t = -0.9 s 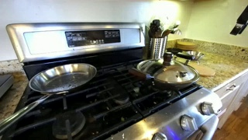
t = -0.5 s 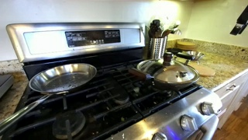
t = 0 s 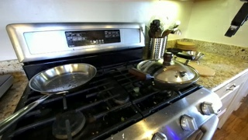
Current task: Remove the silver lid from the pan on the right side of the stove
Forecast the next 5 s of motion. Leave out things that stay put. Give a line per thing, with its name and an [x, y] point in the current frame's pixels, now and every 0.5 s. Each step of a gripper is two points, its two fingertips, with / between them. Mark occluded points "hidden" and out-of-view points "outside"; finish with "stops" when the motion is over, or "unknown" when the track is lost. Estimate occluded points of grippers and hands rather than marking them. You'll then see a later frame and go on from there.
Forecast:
silver lid with dark knob: [168, 70] [168, 70] [168, 70] [168, 70] [168, 70] [168, 70] [170, 66] [175, 57] [179, 47] [193, 39] [208, 38]
gripper: [230, 34]/[228, 36] [206, 41]/[205, 44] [194, 41]/[192, 44] [192, 45]/[189, 47] [178, 55]/[174, 57] [168, 59]/[163, 61] [167, 59]/[165, 61] [167, 55]/[165, 57] [175, 37]/[173, 39] [194, 28]/[190, 29] [209, 29]/[205, 30]

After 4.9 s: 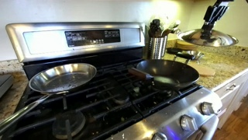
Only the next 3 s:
silver lid with dark knob: [207, 37] [212, 44] [206, 55] [202, 66] [198, 70] [199, 71] [200, 71]
gripper: [208, 29]/[203, 30] [214, 35]/[209, 36] [208, 47]/[203, 48] [202, 56]/[197, 57] [199, 60]/[194, 61] [200, 63]/[195, 63] [202, 57]/[192, 57]

